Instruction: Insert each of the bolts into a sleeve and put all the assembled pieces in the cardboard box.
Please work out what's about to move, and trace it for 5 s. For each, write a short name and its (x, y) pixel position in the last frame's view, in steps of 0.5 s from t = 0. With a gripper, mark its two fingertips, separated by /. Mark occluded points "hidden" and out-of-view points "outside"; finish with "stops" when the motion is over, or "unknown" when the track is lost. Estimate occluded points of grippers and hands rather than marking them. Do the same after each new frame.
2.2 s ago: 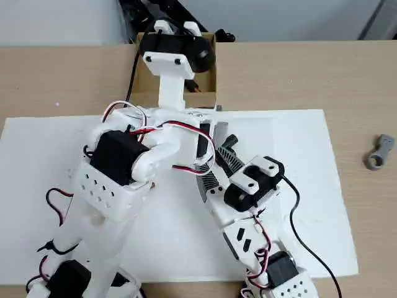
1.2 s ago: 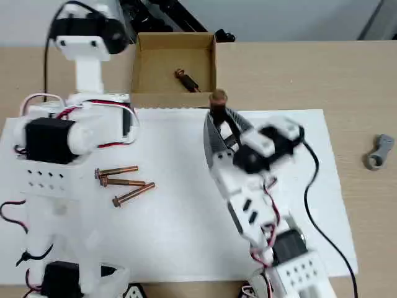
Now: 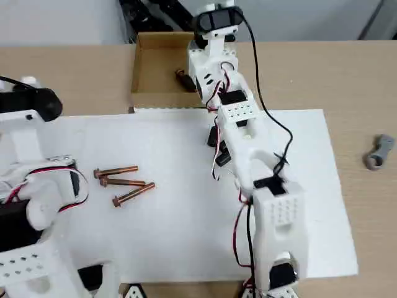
copper bolt: hidden (202, 57) hidden hidden (207, 74) stops
black sleeve: (199, 41) (201, 53) hidden hidden hidden hidden hidden hidden hidden hidden hidden
left gripper: (51, 165)/(74, 161) (54, 166)/(77, 162) (64, 171)/(85, 168) (78, 178)/(95, 176) (85, 178)/(101, 172) (94, 171)/(109, 162) (101, 173)/(114, 164) (99, 169)/(113, 162) (107, 163)/(126, 161) (103, 169)/(117, 177) (102, 167)/(110, 178)
right gripper: (192, 43)/(206, 41) (193, 50)/(208, 49) (196, 59)/(210, 58) (201, 68)/(214, 67) (202, 72)/(214, 71) stops

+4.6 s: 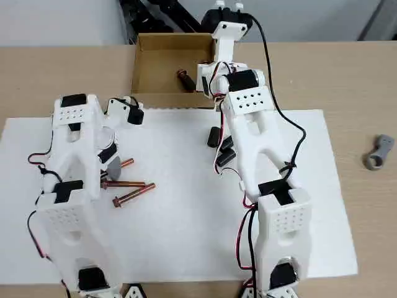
copper bolt: (114, 168) (111, 167) (115, 156) (120, 148) (120, 155) (119, 156) (119, 156) (117, 156) (115, 156) (103, 133) (87, 118)
black sleeve: (214, 136) (214, 136) (214, 136) (214, 136) (214, 136) (214, 136) (213, 136) (209, 136) (205, 136) stops
left gripper: (102, 170)/(115, 181) (102, 167)/(108, 177) (103, 152)/(105, 162) (104, 142)/(105, 151) (102, 144)/(107, 155) (101, 142)/(116, 145) (104, 148)/(123, 140) (107, 154)/(121, 148) (111, 160)/(119, 157) (99, 134)/(108, 132) (83, 116)/(92, 114)
right gripper: (202, 73)/(213, 71) (202, 73)/(214, 71) (212, 77)/(228, 75) (221, 81)/(242, 80) (221, 82)/(242, 81) (218, 83)/(239, 82) (213, 87)/(233, 85) (205, 95)/(226, 93) (198, 103)/(219, 101) (192, 118)/(216, 119) (188, 130)/(214, 130)

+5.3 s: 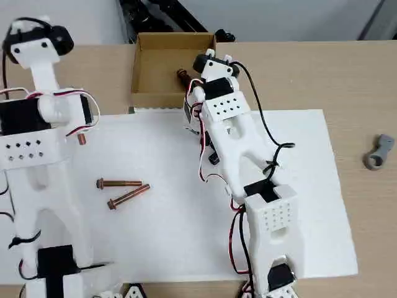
copper bolt: (79, 127) (79, 128) (79, 128) (74, 120) (65, 105) (66, 110) (121, 107) (176, 104) (202, 108) (205, 112) (207, 112)
black sleeve: (206, 136) (204, 136) (206, 137) (207, 137) hidden (253, 148) (236, 152) (218, 157) (211, 159) stops
black sleeve: (218, 142) hidden (249, 169) (249, 169) (249, 169) hidden hidden hidden hidden hidden hidden
black sleeve: (219, 155) hidden hidden hidden (240, 186) (240, 186) hidden hidden hidden hidden hidden
left gripper: (74, 125)/(83, 123) (74, 125)/(83, 124) (74, 125)/(83, 124) (69, 119)/(79, 117) (60, 108)/(72, 105) (61, 112)/(77, 109) (116, 108)/(131, 108) (170, 103)/(186, 106) (196, 106)/(211, 109) (200, 107)/(215, 110) (202, 105)/(218, 107)
right gripper: (192, 130)/(216, 130) (195, 136)/(211, 134) (199, 137)/(212, 135) (204, 130)/(218, 127) (218, 119)/(233, 116) (242, 150)/(261, 147) (225, 154)/(244, 149) (208, 158)/(226, 152) (202, 160)/(219, 153) stops

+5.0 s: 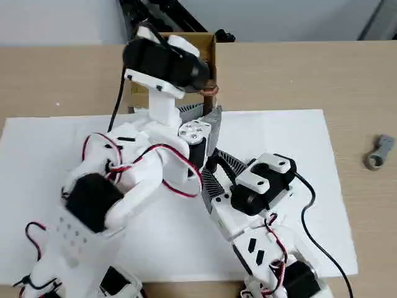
copper bolt: (207, 74) hidden hidden (207, 74) (207, 74) (207, 74) (207, 74) hidden hidden hidden (198, 78)
black sleeve: (207, 72) hidden hidden (207, 72) (207, 72) (207, 72) (207, 72) hidden hidden hidden (197, 76)
copper bolt: (207, 112) (210, 119) (211, 124) (208, 124) (209, 122) (216, 98) (222, 75) (209, 51) hidden hidden hidden
black sleeve: (212, 160) (212, 161) (213, 161) (211, 161) (212, 154) (217, 119) (222, 84) (208, 55) hidden hidden hidden
left gripper: (202, 105)/(218, 107) (205, 114)/(220, 117) (206, 121)/(221, 125) (203, 121)/(217, 125) (193, 126)/(208, 128) (148, 126)/(167, 128) (104, 127)/(125, 127) (84, 149)/(107, 151) (88, 168)/(111, 169) (90, 179)/(109, 177) (88, 188)/(103, 182)
right gripper: (203, 160)/(220, 151) (204, 161)/(220, 152) (204, 161)/(220, 153) (203, 161)/(219, 153) (203, 154)/(219, 147) (207, 118)/(224, 112) (210, 82)/(229, 78) (198, 53)/(215, 50) (188, 50)/(203, 49) (194, 61)/(207, 61) (201, 70)/(213, 70)

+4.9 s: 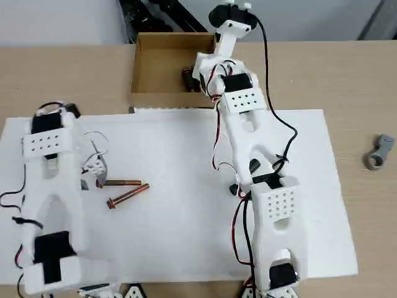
copper bolt: (118, 183) (118, 183) (116, 181) (118, 179) (121, 181) (117, 185) (121, 161) (112, 117) (96, 121) stops
copper bolt: (128, 196) (128, 196) (128, 196) (128, 196) (129, 198) (135, 213) (139, 220) stops
left gripper: (87, 189)/(102, 185) (92, 184)/(110, 171) (98, 184)/(117, 168) (102, 188)/(120, 173) (107, 187)/(124, 174) (107, 185)/(118, 178) (113, 157)/(122, 154) (107, 115)/(117, 113) (91, 125)/(101, 125) stops
right gripper: (201, 70)/(213, 70) (201, 71)/(214, 71) (202, 72)/(214, 72) (202, 73)/(214, 73) (202, 73)/(214, 73) (202, 75)/(217, 75) (206, 80)/(225, 81) (234, 104)/(257, 110) (237, 160)/(258, 158) (237, 162)/(256, 161) (237, 164)/(254, 163)

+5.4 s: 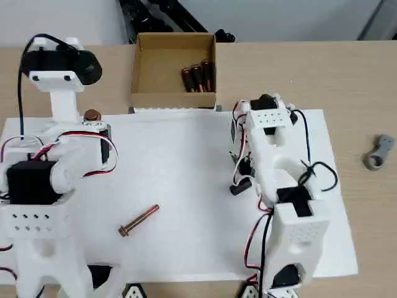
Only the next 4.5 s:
copper bolt: (93, 123) (91, 114) (86, 94) (143, 97) (189, 104) (194, 123) (198, 123) (198, 131) (195, 126) (208, 134)
black sleeve: (245, 167) (243, 133) (254, 115) (228, 145) (207, 168) (205, 166) stops
left gripper: (88, 125)/(99, 125) (86, 117)/(97, 115) (80, 95)/(94, 92) (133, 97)/(149, 97) (178, 103)/(195, 106) (187, 120)/(202, 125) (192, 119)/(207, 124) (190, 127)/(205, 132) (188, 123)/(203, 128) (200, 130)/(215, 136)
right gripper: (238, 166)/(252, 166) (234, 133)/(249, 134) (243, 123)/(263, 120) (217, 149)/(237, 144) (196, 170)/(215, 163) (195, 170)/(213, 160) stops

